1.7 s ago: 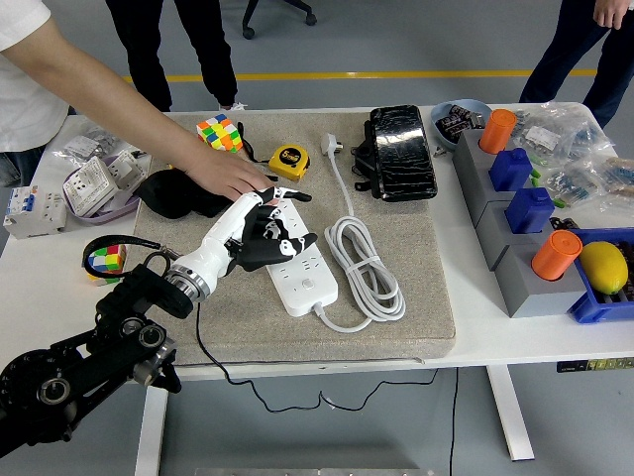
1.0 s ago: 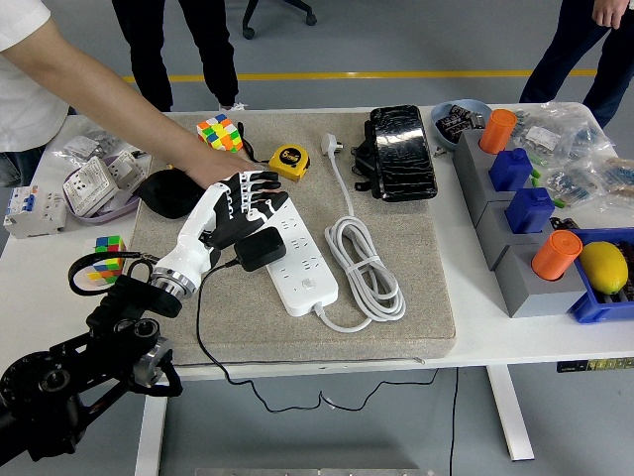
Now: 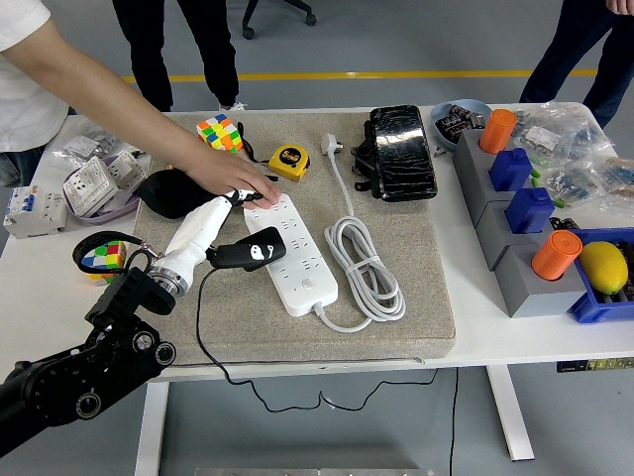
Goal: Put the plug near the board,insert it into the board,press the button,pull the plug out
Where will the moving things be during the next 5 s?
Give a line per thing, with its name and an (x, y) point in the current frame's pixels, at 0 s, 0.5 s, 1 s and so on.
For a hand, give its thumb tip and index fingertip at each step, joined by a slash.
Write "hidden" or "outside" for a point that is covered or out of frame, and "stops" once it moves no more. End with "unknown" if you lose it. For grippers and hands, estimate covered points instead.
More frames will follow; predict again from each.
black power adapter plug: (261, 249) (261, 249) (261, 249) (261, 248) (262, 243) (257, 236) (237, 233) (223, 239) (216, 245) (212, 249) (209, 251)
left robot hand: (280, 250)/(263, 196) (280, 260)/(262, 211) (278, 266)/(261, 224) (276, 264)/(262, 229) (278, 259)/(264, 226) (274, 252)/(260, 219) (253, 249)/(239, 214) (240, 254)/(225, 221) (233, 260)/(218, 228) (229, 262)/(213, 231) (231, 261)/(211, 223)

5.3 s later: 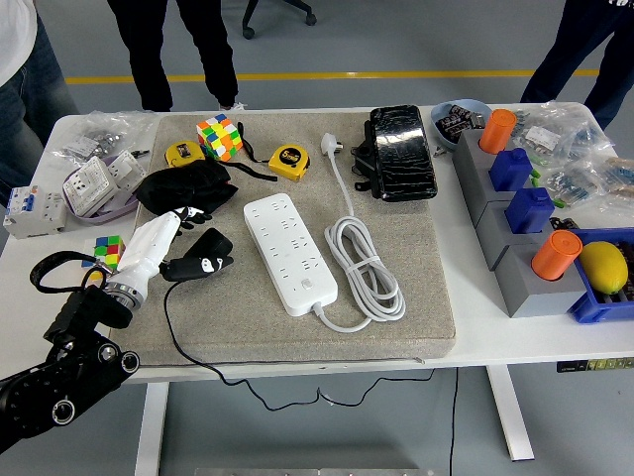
left robot hand: (233, 260)/(211, 217) (225, 249)/(197, 196) (200, 199)/(165, 159) (153, 170)/(126, 151) (111, 144)/(94, 137) (107, 138)/(90, 133) (104, 145)/(88, 140) (104, 149)/(88, 145) (103, 157)/(88, 154) (102, 161)/(88, 158) (101, 163)/(86, 161)

